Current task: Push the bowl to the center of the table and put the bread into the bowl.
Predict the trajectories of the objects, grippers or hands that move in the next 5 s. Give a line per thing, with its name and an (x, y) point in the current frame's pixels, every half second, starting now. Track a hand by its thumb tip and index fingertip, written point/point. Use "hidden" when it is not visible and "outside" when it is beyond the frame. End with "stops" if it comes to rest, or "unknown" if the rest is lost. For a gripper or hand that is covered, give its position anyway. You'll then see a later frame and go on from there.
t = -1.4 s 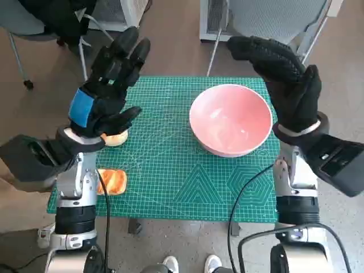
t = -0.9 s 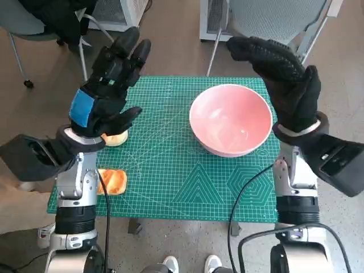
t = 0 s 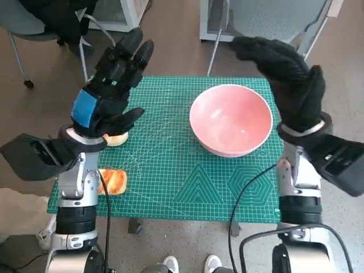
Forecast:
pink bowl: (231, 121) (231, 121) (231, 121) (231, 121) (231, 121) (231, 121) (231, 121) (231, 121) (231, 121) (218, 121) (209, 121)
hand on the left: (143, 110)/(151, 42) (143, 111)/(150, 43) (143, 111)/(149, 43) (143, 111)/(149, 43) (142, 111)/(148, 44) (141, 112)/(146, 44) (140, 112)/(146, 44) (140, 111)/(146, 43) (139, 111)/(144, 43) (137, 111)/(142, 43) (135, 112)/(139, 44)
hand on the right: (317, 67)/(233, 42) (329, 58)/(257, 40) (341, 50)/(282, 38) (340, 52)/(297, 46) (331, 63)/(295, 62) (324, 74)/(294, 77) (321, 79)/(292, 81) (317, 80)/(288, 81) (305, 81)/(276, 82) (290, 81)/(263, 83) (280, 81)/(253, 83)

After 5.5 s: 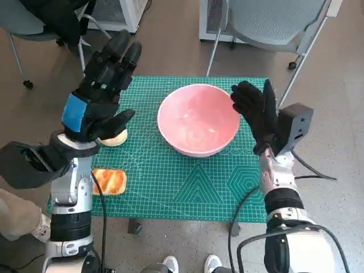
pink bowl: (198, 121) (188, 121) stops
hand on the left: (134, 112)/(138, 44) (134, 112)/(138, 44) (134, 113)/(137, 46) (132, 113)/(136, 46) (133, 112)/(137, 46) (134, 114)/(139, 46) (120, 143)/(128, 70) (103, 178)/(113, 100) (90, 206)/(103, 126) (96, 203)/(111, 132) (101, 200)/(119, 139)
hand on the right: (268, 81)/(241, 83) (256, 82)/(230, 85) (257, 78)/(229, 79) (266, 63)/(229, 56) (278, 68)/(214, 49) (286, 72)/(214, 51) (290, 72)/(215, 52) (292, 72)/(216, 52) (294, 71)/(218, 52) stops

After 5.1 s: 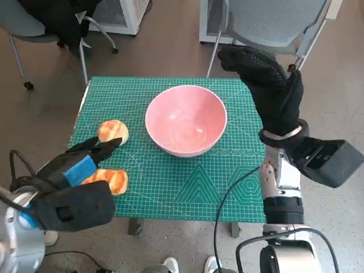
long striped bread: (104, 181) (104, 181) (104, 181) (104, 181) (104, 181) (104, 181) (105, 177) (105, 175) (105, 175) (105, 171) (110, 144)
hand on the left: (102, 199)/(121, 140) (103, 199)/(118, 145) (103, 198)/(114, 149) (104, 198)/(112, 153) (104, 198)/(113, 156) (105, 198)/(114, 158) (107, 192)/(113, 155) (108, 191)/(111, 156) (108, 191)/(111, 156) (108, 186)/(114, 152) (112, 160)/(123, 127)

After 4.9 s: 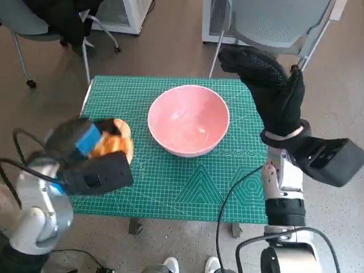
long striped bread: (107, 149) (124, 124) (146, 104) (169, 95) (185, 93) (187, 97) (189, 122) (188, 122) (185, 130) stops
hand on the left: (109, 165)/(119, 132) (122, 143)/(139, 106) (141, 123)/(162, 86) (166, 112)/(183, 79) (183, 109)/(198, 79) (185, 112)/(202, 83) (186, 115)/(206, 73) (182, 116)/(204, 62) (166, 114)/(193, 51) (133, 135)/(144, 57) (120, 147)/(123, 68)
hand on the right: (297, 68)/(220, 52) (298, 70)/(220, 52) (301, 71)/(222, 53) (306, 72)/(226, 54) (312, 73)/(229, 54) (315, 74)/(233, 54) (315, 74)/(234, 53) (311, 75)/(231, 55) (310, 76)/(229, 55) (313, 78)/(230, 56) (306, 82)/(225, 60)

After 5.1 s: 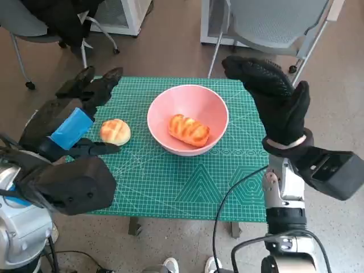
hand on the left: (119, 149)/(121, 71) (120, 146)/(126, 74) (113, 142)/(118, 84) (108, 138)/(114, 89) (104, 142)/(111, 97) (104, 143)/(111, 102) (111, 140)/(119, 101) (116, 142)/(125, 104) (117, 144)/(125, 106) (116, 146)/(125, 108) (118, 148)/(123, 110)
hand on the right: (304, 82)/(224, 61) (304, 81)/(225, 61) (307, 81)/(227, 61) (309, 78)/(229, 60) (310, 78)/(229, 60) (310, 76)/(229, 59) (311, 76)/(230, 58) (316, 75)/(234, 57) (318, 75)/(235, 56) stops

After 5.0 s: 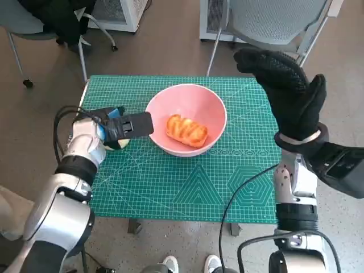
round bread bun: (115, 136) (114, 137) hidden hidden hidden (131, 76) (155, 77) (177, 88) (191, 104) (200, 119) (203, 121)
hand on the left: (118, 148)/(123, 110) (118, 149)/(123, 113) (118, 146)/(123, 118) (121, 128)/(130, 99) (125, 110)/(136, 81) (129, 92)/(143, 62) (155, 95)/(168, 62) (178, 105)/(193, 73) (183, 114)/(204, 79) (179, 117)/(207, 78) (175, 118)/(210, 72)

